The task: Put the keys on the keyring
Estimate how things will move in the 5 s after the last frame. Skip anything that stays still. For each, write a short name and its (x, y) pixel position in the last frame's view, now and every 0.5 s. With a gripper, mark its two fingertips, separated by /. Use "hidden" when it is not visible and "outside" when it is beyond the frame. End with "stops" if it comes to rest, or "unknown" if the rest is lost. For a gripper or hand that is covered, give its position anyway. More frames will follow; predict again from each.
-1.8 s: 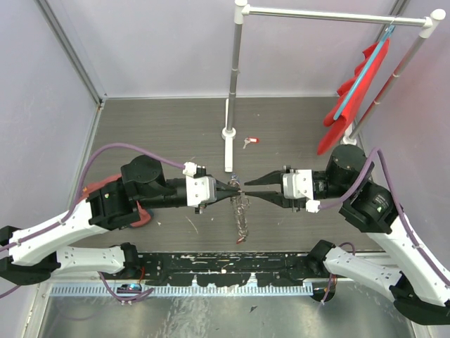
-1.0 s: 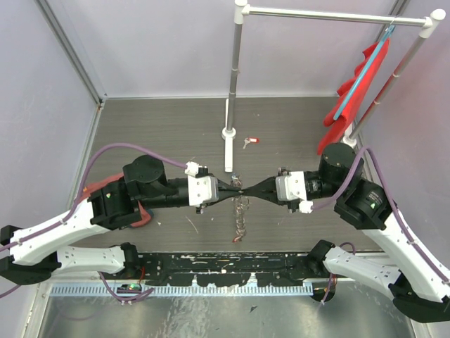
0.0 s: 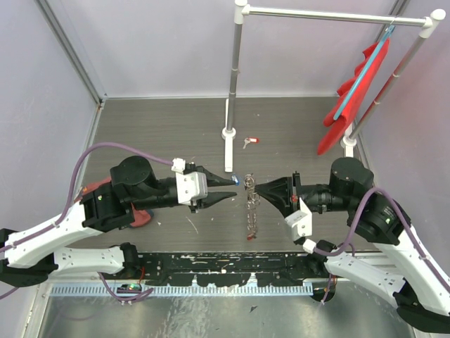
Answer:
large metal keyring with small rings: (252, 207) (261, 212) (270, 217) (276, 216) (280, 221) (279, 222) stops
robot's left gripper: (236, 184)/(238, 193) (236, 178)/(238, 187) (234, 162)/(240, 169) (237, 173)/(244, 178) (236, 171)/(241, 175) (234, 173)/(238, 176) (235, 173)/(239, 176) (234, 172)/(237, 174) (234, 173)/(234, 173) (235, 175)/(235, 175) (237, 170)/(237, 170)
robot's right gripper: (254, 189)/(254, 189) (260, 191)/(260, 191) (275, 201)/(275, 201) (281, 205)/(281, 205) (285, 207)/(285, 207) (284, 207)/(284, 207) (284, 208)/(284, 208) stops

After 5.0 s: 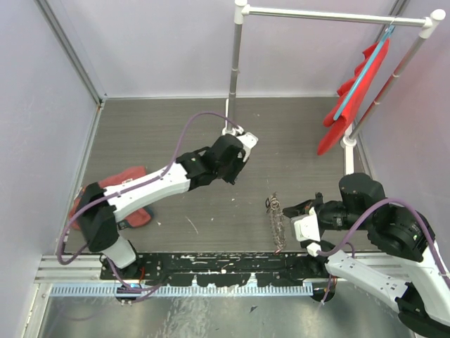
large metal keyring with small rings: (276, 223) (266, 223) (256, 223) (247, 224) (244, 225) (241, 225) (237, 225) (239, 224) (240, 223) stops
key with blue tag: hidden hidden hidden (230, 203) (229, 206) (231, 207) (231, 207) (233, 210) (234, 210) (236, 209) (237, 209)
robot's left gripper: (237, 171)/(237, 171) (233, 172)/(233, 172) (225, 182)/(225, 182) (232, 194)/(232, 194) (235, 197)/(235, 197) (238, 200)/(238, 200) (241, 201)/(241, 201) stops
robot's right gripper: (282, 210)/(282, 210) (270, 210)/(270, 210) (256, 209)/(256, 209) (249, 211)/(249, 211) (245, 212)/(245, 212) (243, 209)/(243, 209) (241, 208)/(241, 208) (241, 207)/(241, 207) (241, 205)/(241, 205) stops

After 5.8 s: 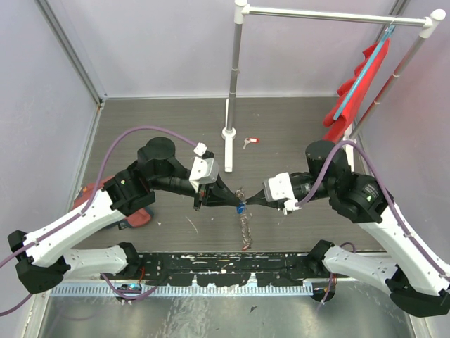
large metal keyring with small rings: (244, 218) (243, 217) (243, 215) (243, 211) (243, 205) (245, 206) (245, 208) (244, 207) (244, 207) (245, 206) (241, 210)
key with blue tag: (240, 208) (240, 207) (240, 205) (242, 201) (244, 196) (245, 195) (245, 197) (244, 198) (244, 197) (242, 197) (240, 199)
robot's left gripper: (240, 203)/(240, 203) (240, 202)/(240, 202) (240, 200)/(240, 200) (240, 196)/(240, 198) (241, 194)/(240, 200) (231, 183)/(232, 194) (236, 177)/(236, 192) (242, 179)/(242, 190) (245, 184)/(244, 190) (247, 187)/(247, 187) (244, 192)/(244, 192)
robot's right gripper: (246, 201)/(246, 201) (247, 199)/(247, 199) (246, 196)/(246, 196) (246, 191)/(246, 191) (248, 185)/(248, 185) (250, 188)/(250, 188) (249, 190)/(249, 190) (248, 188)/(248, 188) (247, 187)/(247, 187) (247, 187)/(247, 187) (252, 189)/(253, 181)

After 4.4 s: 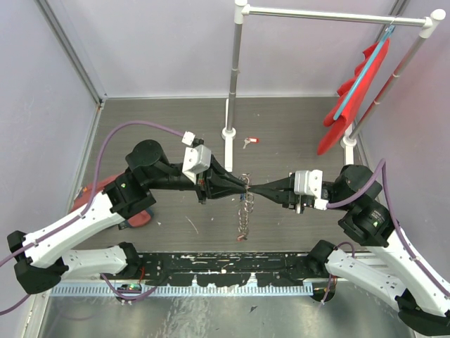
robot's left gripper: (247, 187)/(247, 189) (245, 191)/(245, 191) (240, 195)/(240, 195) (237, 193)/(237, 193) (238, 193)/(238, 193) (238, 193)/(238, 193) (236, 182)/(238, 194) (235, 179)/(238, 193) (241, 183)/(242, 195) (242, 186)/(243, 194) (243, 190)/(243, 190)
robot's right gripper: (247, 187)/(247, 187) (249, 190)/(250, 182) (248, 190)/(249, 181) (244, 194)/(245, 185) (240, 195)/(241, 186) (239, 192)/(239, 192) (242, 192)/(242, 192) (246, 191)/(246, 191) (246, 191)/(246, 191) stops

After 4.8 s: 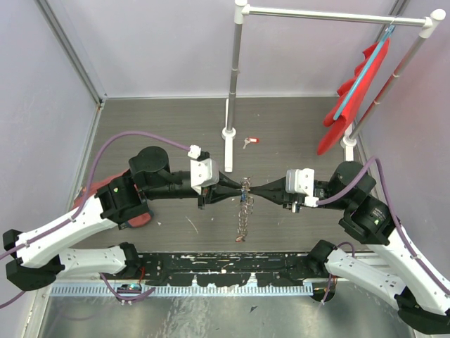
robot's left gripper: (242, 188)/(243, 192) (243, 191)/(243, 191) (244, 191)/(244, 191) (245, 191)/(245, 191) (246, 190)/(246, 190) (244, 186)/(245, 193) (236, 182)/(238, 192) (245, 185)/(245, 196) (250, 190)/(250, 195) stops

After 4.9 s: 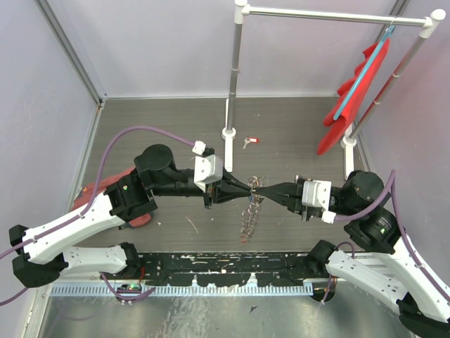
large metal keyring with small rings: (252, 208) (252, 207) (251, 206) (251, 205) (251, 206) (251, 207) (251, 208) (247, 208) (239, 208) (228, 205) (226, 204)
key with blue tag: (252, 196) (252, 195) (252, 195) (252, 194) (252, 195) (251, 196) (251, 198) (245, 199) (233, 198) (223, 195) (221, 195)
robot's left gripper: (251, 190)/(252, 192) (251, 189)/(252, 194) (252, 187)/(252, 195) (251, 187)/(251, 194) (249, 184)/(250, 193) (252, 188)/(252, 193) (253, 191)/(253, 192) (250, 194)/(250, 194) (238, 190)/(238, 190) (226, 188)/(226, 188) (224, 188)/(224, 188)
robot's right gripper: (253, 189)/(253, 189) (253, 187)/(253, 187) (253, 187)/(253, 187) (254, 186)/(254, 186) (255, 187)/(255, 187) (253, 188)/(253, 188) (253, 188)/(253, 188) (254, 190)/(256, 181) (250, 191)/(251, 182) (247, 185)/(248, 179) (246, 183)/(250, 176)

